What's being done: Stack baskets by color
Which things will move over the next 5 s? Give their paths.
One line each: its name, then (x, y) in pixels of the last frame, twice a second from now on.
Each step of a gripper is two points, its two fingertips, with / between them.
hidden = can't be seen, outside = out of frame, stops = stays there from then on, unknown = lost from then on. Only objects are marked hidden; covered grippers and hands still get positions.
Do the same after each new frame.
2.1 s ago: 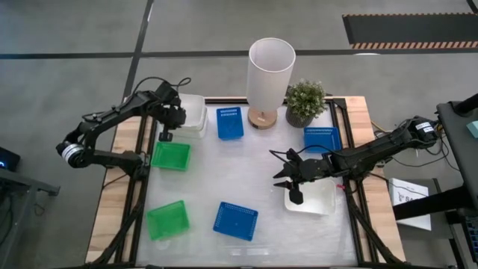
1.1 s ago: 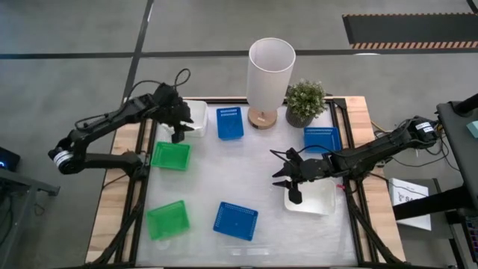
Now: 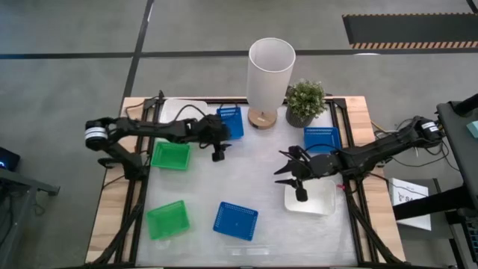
blue perforated basket: (230, 123) (230, 123) (230, 131) (232, 161) (232, 184) (231, 187) (231, 184) (237, 182) (244, 191) (239, 205) (233, 214)
robot's left gripper: (230, 135)/(231, 143) (233, 134)/(234, 141) (235, 137)/(235, 138) (233, 170)/(233, 170) (218, 199)/(218, 199) (217, 201)/(217, 201) (219, 199)/(218, 200) (219, 182)/(214, 190) (210, 160)/(209, 169) (203, 153)/(203, 162) (204, 154)/(204, 163)
robot's right gripper: (275, 181)/(274, 174) (277, 181)/(276, 175) (277, 181)/(276, 174) (271, 182)/(270, 174) (252, 191)/(250, 178) (236, 202)/(232, 190) (234, 198)/(233, 198) (237, 194)/(237, 194) (241, 206)/(241, 206) (229, 222)/(229, 222) (226, 228)/(226, 228)

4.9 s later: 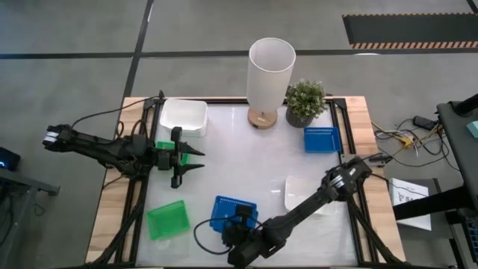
white plastic basket: (310, 196) (310, 196) (310, 196) (310, 196) (310, 196) (310, 196) (310, 196) (310, 196) (309, 197) (306, 201) (303, 205)
robot's left gripper: (204, 154)/(204, 163) (204, 154)/(204, 163) (204, 154)/(204, 163) (205, 155)/(204, 163) (209, 157)/(208, 166) (210, 159)/(209, 168) (221, 164)/(220, 173) stops
robot's right gripper: (225, 228)/(225, 228) (227, 228)/(227, 228) (226, 231)/(227, 226) (230, 235)/(230, 227) (236, 231)/(236, 224) (253, 222)/(253, 216) (287, 197)/(288, 192) (300, 191)/(300, 185) (287, 191)/(281, 184) (285, 192)/(280, 189) (283, 188)/(283, 188)

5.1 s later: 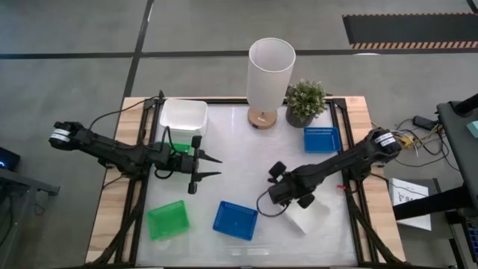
white plastic basket: (302, 206) (283, 174) (264, 143) (261, 139) (258, 135) (253, 134) (252, 135) (252, 139) (229, 132) (202, 117) (186, 107)
robot's left gripper: (222, 162)/(221, 171) (225, 160)/(225, 169) (243, 160)/(244, 169) (256, 154)/(258, 161) (258, 148)/(260, 154) (254, 147)/(254, 150) (255, 150)/(255, 150) (254, 155)/(254, 155) (230, 163)/(230, 163) (201, 131)/(201, 131) (189, 120)/(189, 120)
robot's right gripper: (284, 185)/(284, 185) (290, 149)/(290, 149) (290, 134)/(290, 134) (287, 131)/(287, 131) (282, 134)/(282, 134) (276, 137)/(276, 137) (275, 138)/(277, 138) (273, 139)/(282, 135) (276, 151)/(285, 143) (281, 164)/(288, 154) (282, 167)/(289, 156)

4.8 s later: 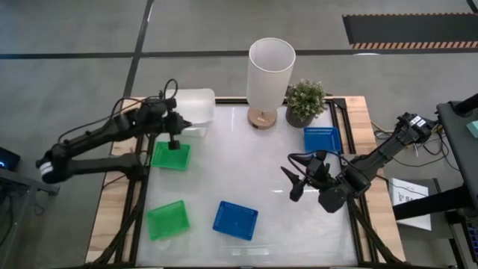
white plastic basket: (188, 108) (184, 106) (182, 107) (180, 107) (179, 111) (179, 111) (179, 111) (179, 111) (180, 111) (181, 109) (183, 107)
robot's left gripper: (190, 123)/(190, 123) (185, 120)/(185, 120) (182, 119)/(182, 119) (182, 120)/(182, 120) (182, 116)/(182, 122) (188, 108)/(193, 112) (201, 106)/(206, 109) (201, 104)/(206, 107) (200, 105)/(205, 108) (203, 108)/(204, 109) (205, 108)/(205, 108)

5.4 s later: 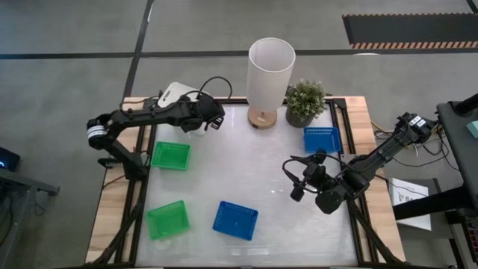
blue perforated basket: (322, 140) (322, 140) (322, 140) (322, 140) (322, 140) (322, 140) (322, 140) (322, 139) (320, 137) (309, 141) (281, 162)
robot's left gripper: (204, 106)/(204, 106) (202, 109)/(204, 110) (206, 114)/(211, 119) (216, 159)/(218, 166) (212, 185)/(212, 193) (213, 186)/(212, 194) (213, 186)/(212, 194) (213, 186)/(212, 194) (214, 185)/(213, 193) (213, 192)/(212, 200) (213, 192)/(213, 200)
robot's right gripper: (283, 168)/(290, 157) (283, 168)/(290, 157) (283, 169)/(290, 158) (283, 171)/(289, 160) (281, 174)/(287, 165) (294, 145)/(303, 141) (297, 141)/(306, 138) (299, 141)/(307, 138) (302, 142)/(304, 141) (299, 148)/(299, 148) (278, 176)/(278, 176)

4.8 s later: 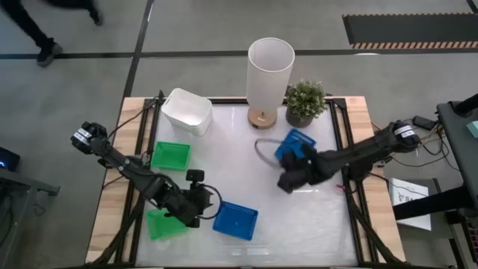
blue perforated basket: (295, 149) (260, 182) (248, 197) (235, 213) (235, 216) stops
robot's right gripper: (286, 165)/(286, 165) (273, 194)/(273, 194) (266, 216)/(266, 216) (254, 225)/(254, 225) (255, 223)/(255, 223) (254, 223)/(254, 223) (253, 221)/(253, 221) stops

